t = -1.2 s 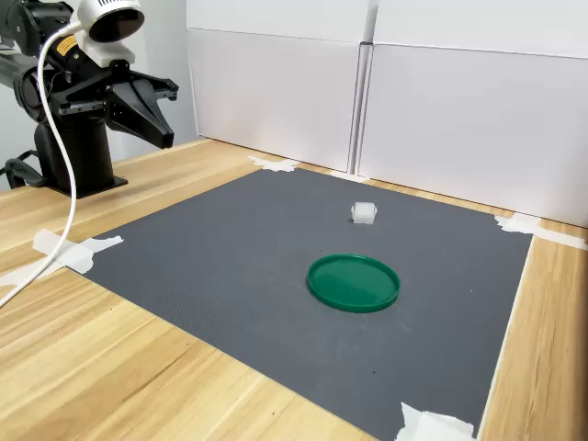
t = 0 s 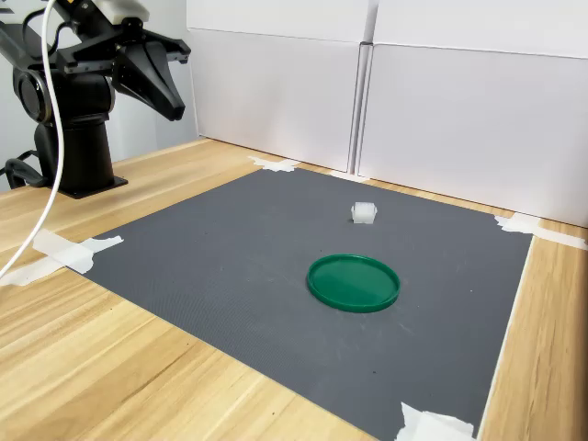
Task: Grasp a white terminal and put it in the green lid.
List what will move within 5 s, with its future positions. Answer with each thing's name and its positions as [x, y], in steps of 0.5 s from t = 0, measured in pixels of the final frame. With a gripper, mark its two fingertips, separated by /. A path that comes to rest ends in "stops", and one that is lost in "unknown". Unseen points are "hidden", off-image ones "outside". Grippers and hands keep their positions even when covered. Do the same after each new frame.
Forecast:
white terminal block: [364, 212] [364, 212] [364, 212] [364, 212] [364, 212] [364, 212] [364, 212] [364, 212] [364, 212] [373, 193] [372, 177]
gripper: [179, 116]/[179, 116] [221, 116]/[221, 116] [282, 124]/[282, 124] [315, 124]/[317, 125] [327, 129]/[351, 139] [340, 134]/[365, 150] [343, 164]/[371, 182] [339, 189]/[370, 212] [344, 202]/[373, 225] [355, 213]/[359, 217] [371, 170]/[375, 172]

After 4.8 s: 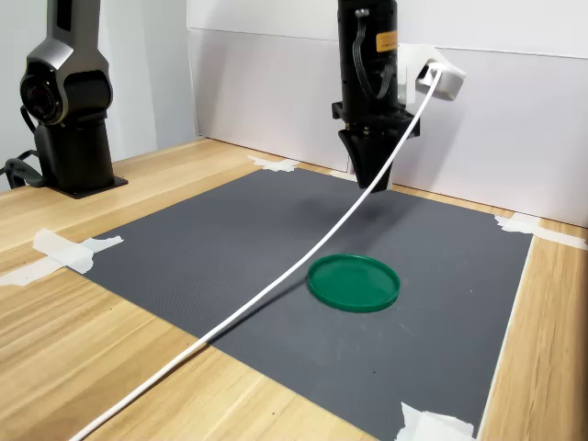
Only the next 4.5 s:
white terminal block: [379, 179] [360, 173] [338, 231] [338, 246] [339, 262] [339, 271] stops
gripper: [370, 184]/[374, 187] [346, 182]/[349, 185] [325, 234]/[327, 239] [327, 261]/[331, 269] [346, 225]/[360, 251] [384, 104]/[388, 104] [330, 6]/[329, 6] outside [194, 83]/[194, 84] [180, 126]/[180, 126]

